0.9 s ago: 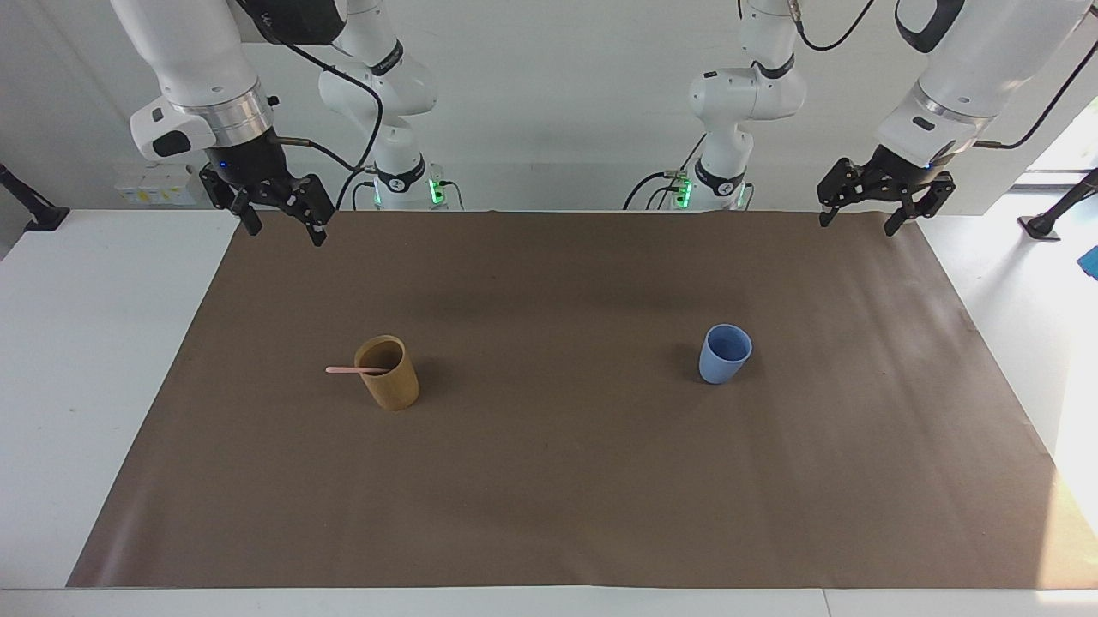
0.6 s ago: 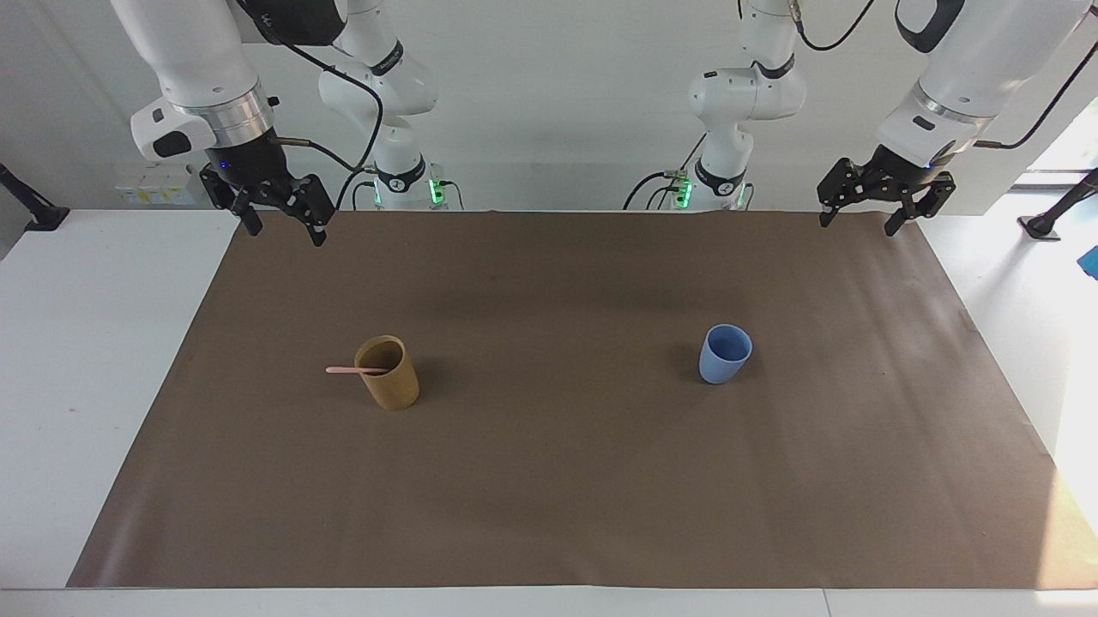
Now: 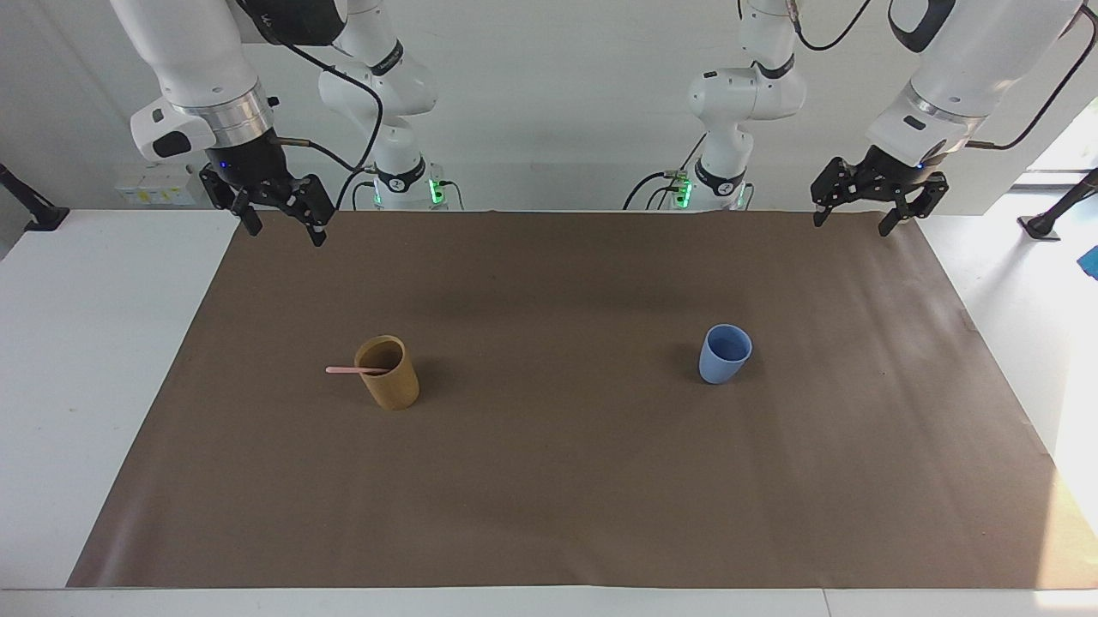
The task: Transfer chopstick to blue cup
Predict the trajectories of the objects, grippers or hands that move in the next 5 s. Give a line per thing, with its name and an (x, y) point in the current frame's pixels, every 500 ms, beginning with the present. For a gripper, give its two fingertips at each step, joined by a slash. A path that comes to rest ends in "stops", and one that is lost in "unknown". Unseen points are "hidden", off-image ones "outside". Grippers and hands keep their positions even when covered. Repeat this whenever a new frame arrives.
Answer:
blue cup: (724, 353) (724, 353) (724, 353) (724, 353) (724, 353) (724, 354) (724, 356) (700, 346) (635, 338) (583, 340) (585, 345)
robot's left gripper: (822, 222)/(884, 230) (823, 224)/(885, 232) (823, 226)/(885, 234) (821, 237)/(883, 245) (766, 317)/(817, 314) (732, 348)/(777, 343) (741, 354)/(755, 352) (735, 344)/(737, 344) (615, 320)/(617, 320) (603, 336)/(605, 336) (602, 341)/(605, 341)
robot's right gripper: (259, 232)/(319, 242) (259, 232)/(319, 242) (259, 232)/(319, 242) (259, 232)/(319, 242) (259, 232)/(319, 242) (238, 236)/(298, 247) (246, 274)/(308, 280) (276, 313)/(333, 316) (291, 354)/(340, 359) (310, 376)/(341, 379) (329, 379)/(339, 380)

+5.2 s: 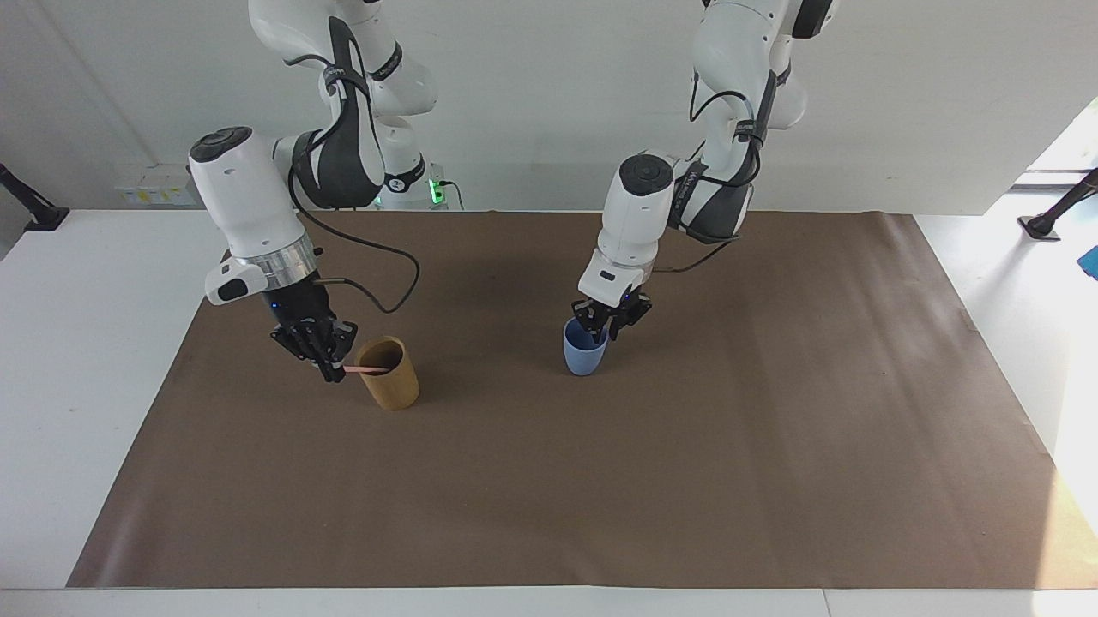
pink chopstick: (364, 370) (363, 365) (362, 337) (433, 315) (531, 302) (580, 314) (582, 326) (584, 345) (591, 349) stops
robot's left gripper: (597, 342)/(610, 340) (606, 339)/(654, 332) (722, 292)/(779, 297) (796, 262)/(856, 271) (820, 220)/(885, 230) (833, 197)/(898, 206) (846, 201)/(910, 209) stops
robot's right gripper: (334, 379)/(339, 380) (330, 373)/(336, 373) (295, 310)/(301, 309) (406, 294)/(413, 292) (542, 272)/(548, 270) (586, 293)/(592, 291) (590, 304)/(596, 302) (579, 313)/(607, 303) (527, 315)/(585, 304) (381, 273)/(438, 282) (267, 230)/(324, 244)

